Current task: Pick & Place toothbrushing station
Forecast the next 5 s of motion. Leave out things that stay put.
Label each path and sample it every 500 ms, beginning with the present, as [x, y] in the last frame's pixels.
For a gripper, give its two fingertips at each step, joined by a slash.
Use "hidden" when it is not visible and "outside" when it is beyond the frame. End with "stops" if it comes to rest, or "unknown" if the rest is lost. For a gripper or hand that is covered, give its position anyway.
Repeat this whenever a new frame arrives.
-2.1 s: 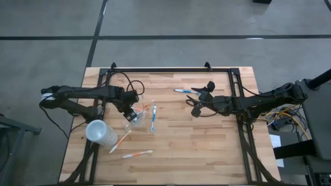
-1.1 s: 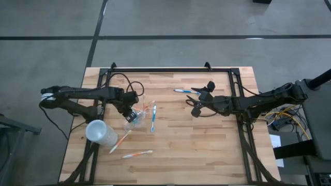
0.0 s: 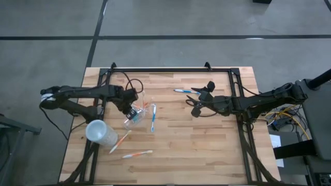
clear plastic toothbrush holder: [134, 117] [133, 108] stops
robot's left gripper: [129, 111]/[129, 111] [126, 104]/[127, 104] [127, 101]/[127, 101] [127, 100]/[128, 100] [127, 100]/[128, 100] [126, 99]/[128, 101] [125, 99]/[127, 101] [123, 97]/[125, 99] [123, 94]/[126, 96] [128, 113]/[131, 115] [129, 129]/[132, 132]

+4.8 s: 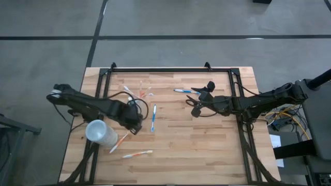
orange and white toothbrush: [120, 142] [120, 142] [120, 142] [120, 142] [121, 142] [123, 142] hidden hidden hidden [133, 91] [135, 91]
robot's left gripper: [128, 122]/[131, 124] [130, 132]/[132, 135] [127, 131]/[131, 135] [127, 132]/[131, 135] [129, 133]/[130, 134] [132, 133]/[133, 134] [137, 128]/[138, 128] [145, 100]/[146, 101] [139, 86]/[140, 87] [138, 83]/[139, 84] [138, 87]/[139, 88]

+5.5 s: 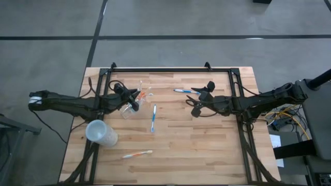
robot's left gripper: [138, 89]/[140, 91] [137, 84]/[142, 90] [142, 87]/[145, 95] [148, 109]/[152, 118] [141, 137]/[143, 146] [145, 147]/[146, 155] [146, 148]/[147, 156] [148, 148]/[149, 155] [147, 149]/[147, 154] [148, 152]/[148, 152] [149, 152]/[149, 153]

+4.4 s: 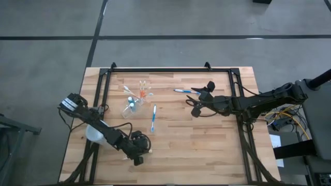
orange and white toothbrush: [137, 154] [138, 155] [143, 152] [149, 130] [150, 102] [145, 89] [141, 87] [139, 88] [138, 89] [139, 89] [141, 89]
robot's left gripper: [147, 151]/[148, 152] [148, 152]/[148, 153] [154, 152]/[154, 153] [157, 127]/[157, 128] [159, 95]/[159, 96] [155, 85]/[155, 86] [147, 78]/[147, 78] [145, 80]/[145, 80] [145, 82]/[145, 83] [146, 82]/[147, 83] [146, 79]/[147, 80]

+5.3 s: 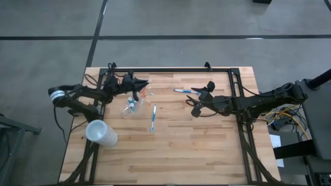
robot's left gripper: [148, 81]/[148, 82] [148, 84]/[148, 85] [145, 86]/[145, 88] [143, 88]/[143, 90] [143, 88]/[144, 92] [147, 82]/[148, 86] [147, 89]/[148, 95] [148, 100]/[150, 106] [149, 102]/[150, 108] [149, 86]/[150, 93] [145, 72]/[146, 79]
robot's right gripper: [187, 95]/[191, 89] [187, 95]/[191, 89] [187, 96]/[191, 89] [187, 95]/[191, 89] [187, 95]/[191, 89] [187, 95]/[191, 89] [187, 96]/[191, 89] [187, 95]/[191, 89] [187, 95]/[191, 88] [187, 95]/[191, 89] [193, 96]/[198, 91]

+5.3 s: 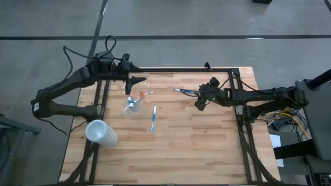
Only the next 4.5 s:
robot's right gripper: [195, 94]/[199, 88] [189, 91]/[192, 85] [199, 84]/[203, 80] [199, 85]/[203, 81] [190, 85]/[193, 79] [184, 88]/[186, 82] [179, 91]/[181, 86] [178, 94]/[180, 89] stops

